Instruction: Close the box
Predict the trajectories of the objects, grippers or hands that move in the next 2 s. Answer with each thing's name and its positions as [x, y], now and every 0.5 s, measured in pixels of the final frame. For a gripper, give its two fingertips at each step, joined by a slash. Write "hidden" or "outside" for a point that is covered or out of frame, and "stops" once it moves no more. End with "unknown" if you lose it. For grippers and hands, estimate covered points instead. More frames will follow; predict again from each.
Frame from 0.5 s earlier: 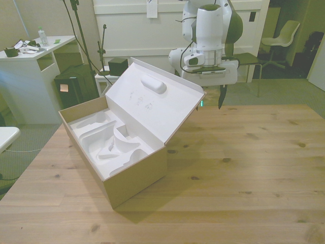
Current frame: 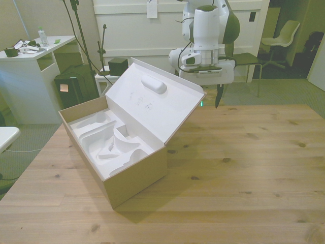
cardboard box with hinged lid: [130, 130] [130, 130] [123, 127] [118, 130] [114, 144]
robot gripper: [194, 109]/[216, 108] [171, 86]/[199, 85] [127, 61]/[150, 59] [109, 63]/[131, 59] [106, 66]/[126, 62]

